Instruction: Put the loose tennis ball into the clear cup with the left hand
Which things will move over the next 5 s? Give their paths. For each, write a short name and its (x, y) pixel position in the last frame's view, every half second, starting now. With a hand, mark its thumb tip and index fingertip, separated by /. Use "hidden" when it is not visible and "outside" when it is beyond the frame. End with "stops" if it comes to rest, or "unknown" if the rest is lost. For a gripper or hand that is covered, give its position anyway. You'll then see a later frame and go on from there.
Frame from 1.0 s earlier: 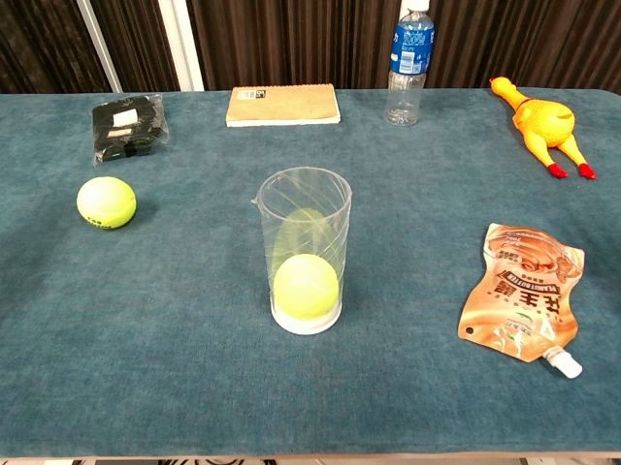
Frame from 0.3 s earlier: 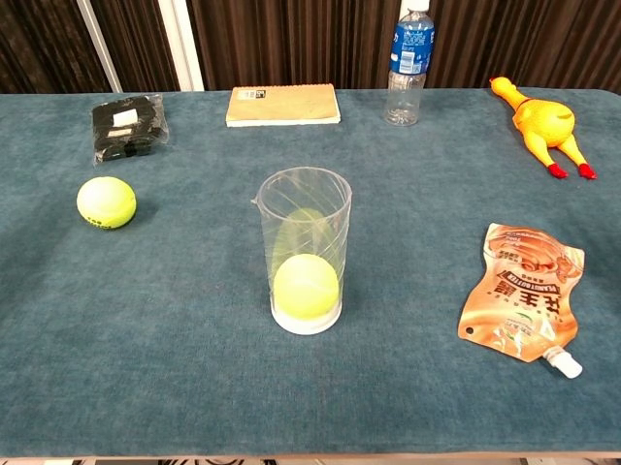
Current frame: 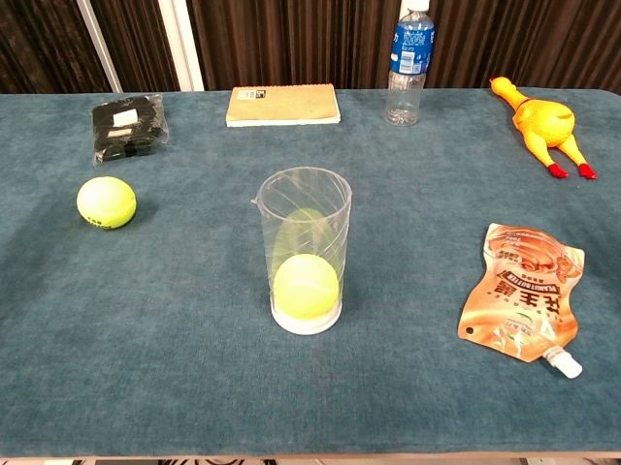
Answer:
yellow tennis ball: (107, 202) (107, 202) (107, 202) (107, 202) (110, 199) (122, 163) (173, 97) (258, 84) (300, 122) (305, 169) (304, 240)
left robot hand: outside outside (41, 211)/(100, 137) (79, 230)/(127, 171) (99, 224)/(134, 183) (114, 192)/(145, 142) (165, 139)/(201, 72) (244, 134)/(291, 59) (284, 170)/(336, 96) (277, 180)/(338, 102) (247, 159)/(328, 70)

